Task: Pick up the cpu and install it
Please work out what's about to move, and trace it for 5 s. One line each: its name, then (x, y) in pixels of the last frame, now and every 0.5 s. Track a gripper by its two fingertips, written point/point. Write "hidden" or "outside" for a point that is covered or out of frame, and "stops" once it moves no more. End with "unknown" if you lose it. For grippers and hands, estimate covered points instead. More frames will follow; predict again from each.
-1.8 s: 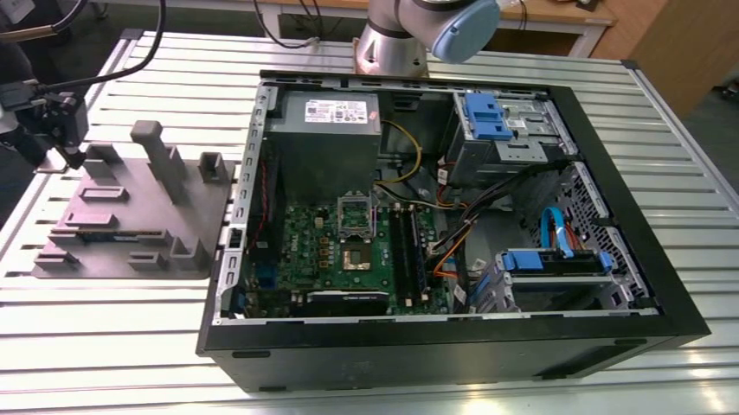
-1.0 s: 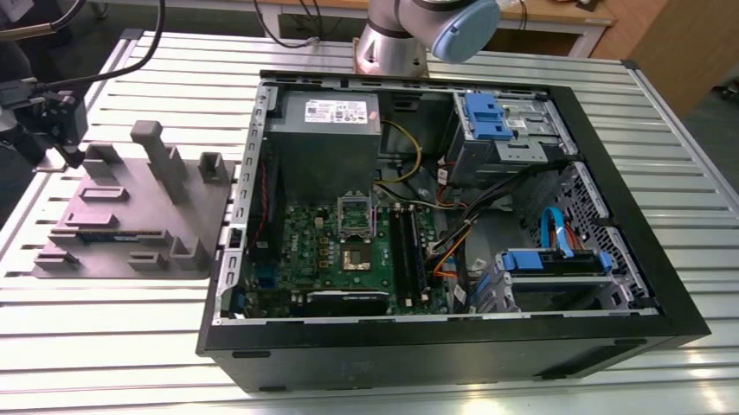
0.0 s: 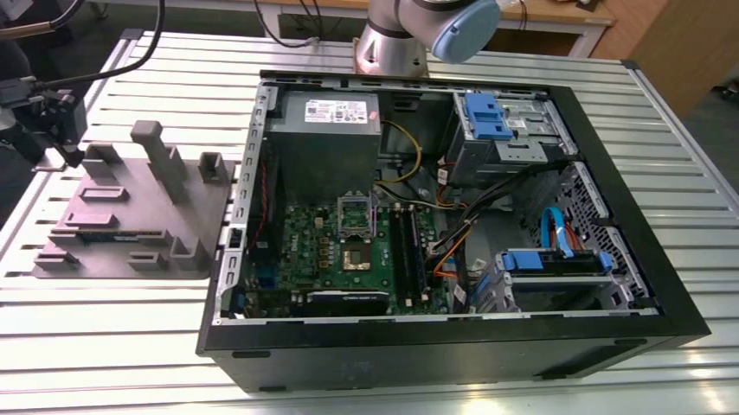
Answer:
silver square CPU: (51, 159) (50, 158) (49, 157) (47, 156) (47, 155) (46, 154) (45, 153) (43, 152) (42, 150) (40, 148) (37, 145)
gripper: (83, 173)/(51, 172) (83, 172)/(51, 172) (82, 171)/(49, 170) (80, 170)/(48, 169) (80, 169)/(47, 168) (79, 168)/(46, 167) (79, 168)/(46, 167) (78, 167)/(45, 166) (77, 165)/(44, 164) (74, 163)/(41, 162) (71, 159)/(38, 158)

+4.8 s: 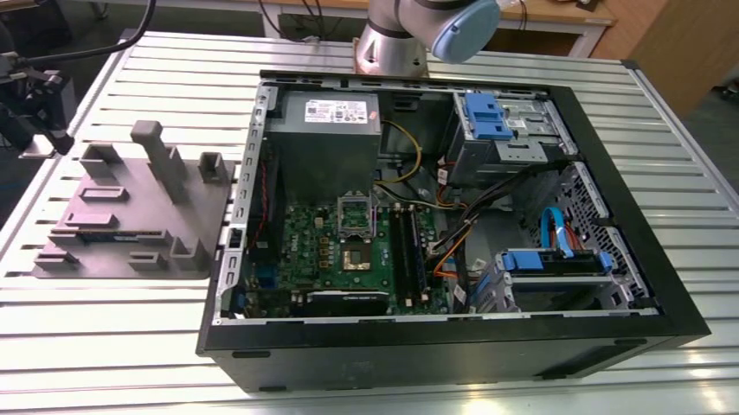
silver square CPU: (38, 146) (32, 140) (23, 129) (15, 118) (8, 107) (1, 96) (0, 92) stops
gripper: (73, 161)/(39, 160) (67, 154)/(33, 153) (58, 143)/(23, 142) (47, 130)/(10, 129) (38, 119)/(1, 118) (32, 112)/outside (26, 105)/outside stops

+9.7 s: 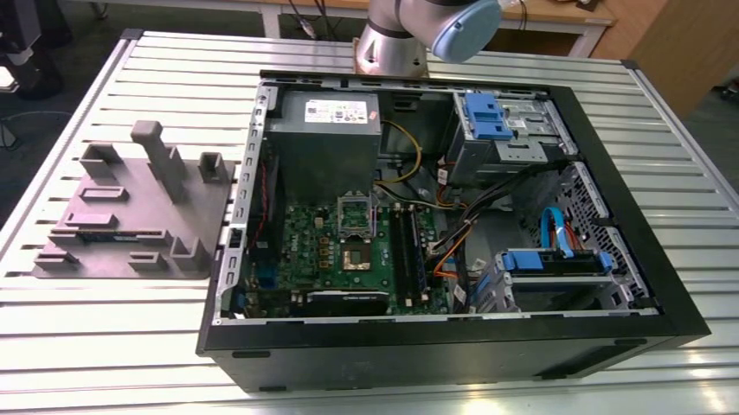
gripper: (36, 97)/outside (34, 95)/outside (32, 92)/outside (31, 90)/outside (30, 89)/outside (29, 88)/outside (28, 87)/outside stops

